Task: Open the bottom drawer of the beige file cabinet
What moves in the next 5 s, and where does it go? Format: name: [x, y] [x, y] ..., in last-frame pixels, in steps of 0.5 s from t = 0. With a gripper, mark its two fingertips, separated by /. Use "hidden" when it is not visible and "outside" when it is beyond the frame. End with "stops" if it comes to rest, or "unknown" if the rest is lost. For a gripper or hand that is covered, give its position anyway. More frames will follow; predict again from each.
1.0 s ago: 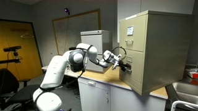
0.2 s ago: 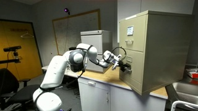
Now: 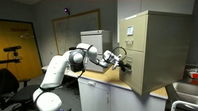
beige file cabinet drawer: [131, 66] [131, 66] [131, 66] [131, 66] [131, 66] [131, 66] [130, 66] [128, 67] [127, 68] [125, 68] [125, 68]
gripper: [131, 71]/[131, 71] [131, 71]/[130, 71] [130, 71]/[130, 71] [130, 71]/[130, 71] [130, 70]/[130, 70] [131, 70]/[131, 70] [130, 71]/[130, 71] [127, 72]/[126, 72] [124, 73]/[124, 73] [122, 73]/[122, 73] [120, 73]/[119, 73]

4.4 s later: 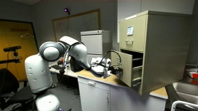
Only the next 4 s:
beige file cabinet drawer: [126, 68] [125, 68] [124, 69] [123, 69] [122, 69] [122, 70] stops
gripper: [122, 73]/[122, 73] [120, 74]/[120, 74] [119, 73]/[119, 73] [115, 72]/[115, 72] [113, 72]/[113, 72] stops

